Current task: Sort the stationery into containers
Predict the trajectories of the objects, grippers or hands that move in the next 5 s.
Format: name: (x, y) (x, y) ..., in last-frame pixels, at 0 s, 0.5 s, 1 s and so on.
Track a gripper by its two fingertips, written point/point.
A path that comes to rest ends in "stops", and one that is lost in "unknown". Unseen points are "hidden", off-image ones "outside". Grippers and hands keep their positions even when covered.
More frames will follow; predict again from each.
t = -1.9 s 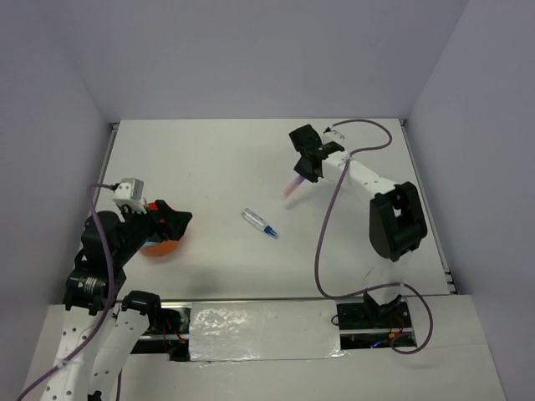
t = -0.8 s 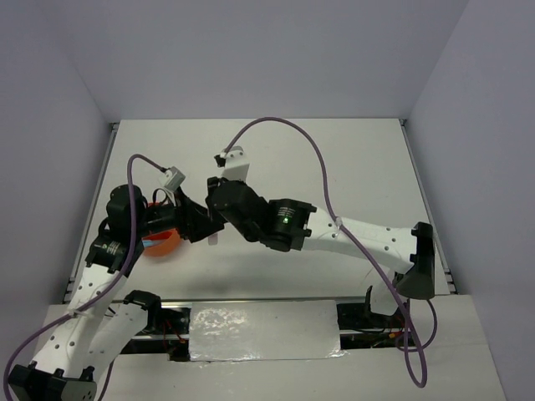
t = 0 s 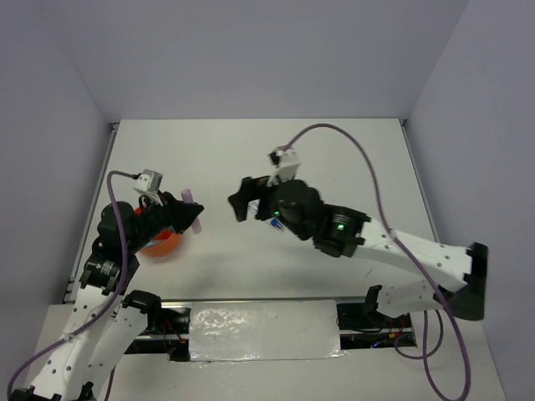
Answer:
pink-purple highlighter: (191, 211) (170, 207) (188, 207) (194, 208) (197, 208) (200, 210) (179, 217) hidden hidden hidden hidden
clear bottle with blue cap: (267, 216) (271, 211) (276, 205) (282, 199) (288, 193) (294, 186) (300, 180) (306, 173) (313, 166) (320, 159) (328, 151)
robot's left gripper: (197, 204)/(201, 205) (158, 201)/(164, 199) (200, 196)/(204, 198) (203, 202)/(205, 204) (197, 197)/(206, 203) (204, 201)/(207, 204) (168, 209)/(175, 211) (156, 211)/(164, 213) (174, 223)/(180, 228) (171, 221)/(176, 226) (164, 217)/(169, 222)
robot's right gripper: (230, 197)/(260, 189) (276, 200)/(301, 191) (218, 256)/(233, 229) (193, 234)/(209, 216) (202, 225)/(209, 217) (210, 222)/(216, 213) (260, 212)/(284, 191) (270, 213)/(294, 193) (277, 209)/(302, 189) stops

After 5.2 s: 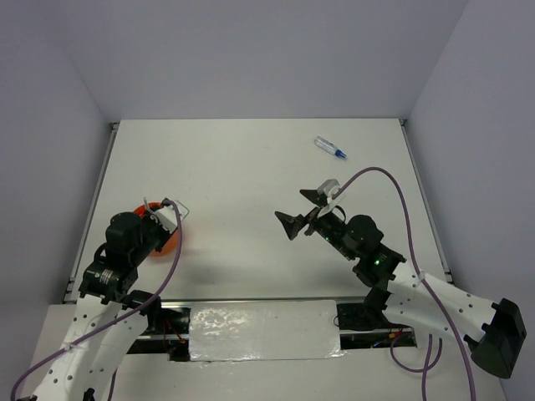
clear bottle with blue cap: (330, 148) (339, 139) hidden (353, 123) (354, 119) (354, 119) (354, 119) (352, 117) (347, 116) (341, 117) (334, 122)
robot's left gripper: (162, 216)/(170, 223) (149, 208)/(176, 226) (171, 196)/(197, 212) (193, 208)/(212, 229) (195, 210)/(213, 232) (194, 208)/(213, 230) (198, 205)/(217, 223) (197, 203)/(216, 220) stops
robot's right gripper: (276, 210)/(300, 190) (284, 193)/(309, 181) (332, 132)/(355, 139) (354, 115)/(371, 128) (357, 108)/(370, 124) (364, 101)/(374, 120) (361, 103)/(368, 122) (359, 100)/(365, 119) (359, 100)/(360, 111) (354, 109)/(354, 115) (349, 115)/(348, 118)

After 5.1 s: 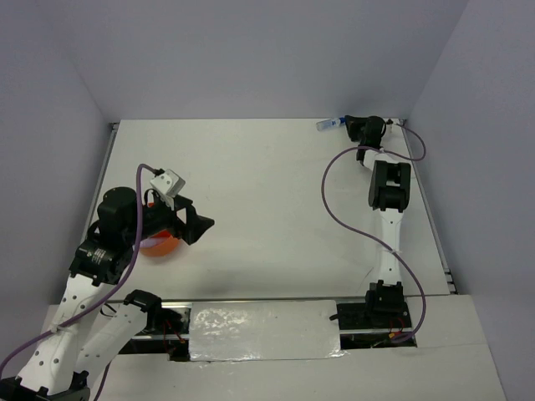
clear bottle with blue cap: (332, 124) (303, 122) (248, 142) (190, 192) (174, 207) (168, 207) (167, 212) stops
robot's left gripper: (192, 202)/(213, 220) (191, 193)/(214, 203) (145, 188)/(176, 187) (124, 193)/(158, 191) (129, 198)/(161, 199) (130, 200)/(163, 202) (132, 202)/(165, 205) (131, 202)/(164, 205) (115, 192)/(152, 189) (85, 228)/(122, 225) (73, 262)/(106, 261)
robot's right gripper: (345, 117)/(345, 120) (325, 97)/(326, 100) (236, 121)/(239, 120) (181, 175)/(183, 172) (166, 185)/(168, 182) (159, 187)/(161, 184) (157, 194)/(161, 189) (161, 200)/(175, 180) (275, 166)/(306, 156) (392, 218)/(418, 213) (411, 241)/(433, 234)

